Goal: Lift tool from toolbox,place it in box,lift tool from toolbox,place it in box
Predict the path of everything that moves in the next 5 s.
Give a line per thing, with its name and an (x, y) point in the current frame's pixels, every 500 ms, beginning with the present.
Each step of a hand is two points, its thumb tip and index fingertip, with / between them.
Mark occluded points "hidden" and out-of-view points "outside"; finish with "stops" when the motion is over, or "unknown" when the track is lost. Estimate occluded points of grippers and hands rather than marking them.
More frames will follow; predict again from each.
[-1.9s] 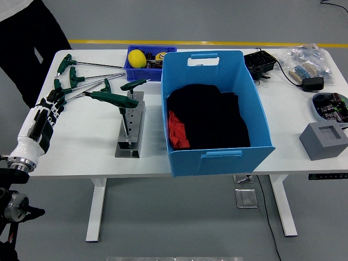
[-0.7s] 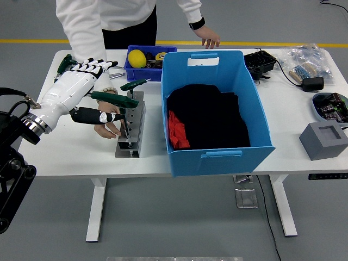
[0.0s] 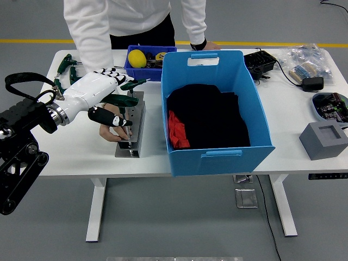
large green T-handle hex key: (117, 109) (117, 109) (117, 109) (118, 109) (118, 108) (119, 108) (118, 101) (116, 93) (115, 78) (122, 50) (183, 25)
left robot hand: (133, 123)/(134, 79) (128, 123)/(127, 92) (128, 120)/(115, 96) (130, 118)/(111, 101) (134, 112)/(111, 101) (136, 109)/(110, 101) (132, 100)/(110, 94) (129, 91)/(108, 86) (127, 76)/(105, 70) (134, 47)/(110, 39) (196, 21)/(165, 14)
human hand on the left: (131, 134)/(128, 139) (131, 134)/(128, 139) (131, 134)/(128, 139) (131, 134)/(128, 139) (132, 134)/(128, 139) (130, 133)/(127, 140) (124, 130)/(122, 138) (117, 128)/(116, 138) (113, 129)/(112, 140) (116, 130)/(117, 142) (126, 92)/(121, 103)

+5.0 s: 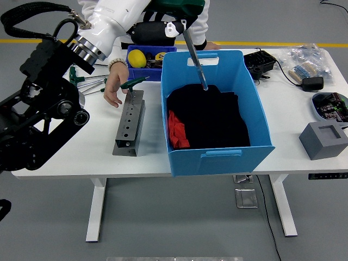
large green T-handle hex key: (182, 23) (208, 55) (222, 78) (209, 94) (196, 119) (192, 129) stops
left robot hand: (195, 18)/(163, 12) (220, 52)/(193, 45) (235, 76)/(212, 69) (225, 87)/(212, 74) (223, 88)/(219, 73) (213, 93)/(212, 78) (174, 74)/(169, 60) (136, 68)/(128, 63) (122, 75)/(124, 90) (122, 79)/(127, 93) (122, 78)/(129, 91)
human hand on the left: (126, 92)/(121, 103) (131, 89)/(125, 101) (135, 88)/(128, 100) (140, 92)/(131, 103) (141, 95)/(132, 104) stops

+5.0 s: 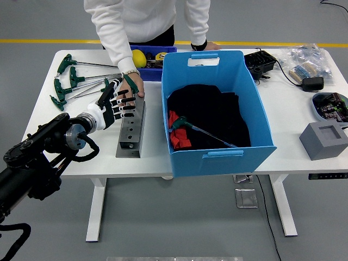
small green T-handle hex key: (132, 87) (133, 87) (133, 86) (138, 82) (145, 64) (182, 49) (221, 107) (221, 112) (216, 131) (209, 149) (208, 152)
left robot hand: (122, 78)/(129, 91) (128, 76)/(134, 90) (132, 70)/(141, 84) (134, 64)/(146, 79) (136, 43)/(151, 60) (173, 25)/(190, 43) (232, 88)/(230, 97) (234, 114)/(222, 109) (227, 117)/(216, 103) (211, 98)/(202, 62) (151, 70)/(139, 51)
human hand on the left: (142, 96)/(133, 106) (142, 96)/(134, 106) (142, 96)/(134, 106) (143, 95)/(134, 105) (143, 95)/(133, 105) (102, 53)/(97, 64) (178, 43)/(174, 46) (136, 18)/(133, 24) (64, 20)/(61, 27) outside outside
human hand on the right: (204, 50)/(216, 49) (204, 50)/(216, 49) (204, 50)/(216, 49) (204, 50)/(216, 49) (204, 50)/(216, 49) (204, 50)/(216, 49) (197, 45)/(203, 45) (127, 24)/(134, 24) (53, 28)/(61, 27) outside outside

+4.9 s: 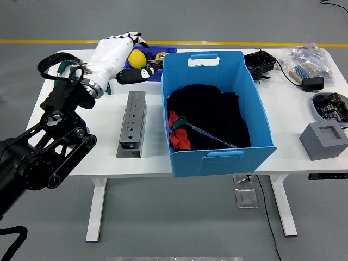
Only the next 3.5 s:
left robot hand: (158, 66)/(147, 46) (120, 83)/(106, 71) (126, 112)/(112, 98) (140, 129)/(123, 104) (147, 139)/(130, 107) (148, 141)/(131, 105) (141, 138)/(123, 103) (125, 136)/(107, 101)

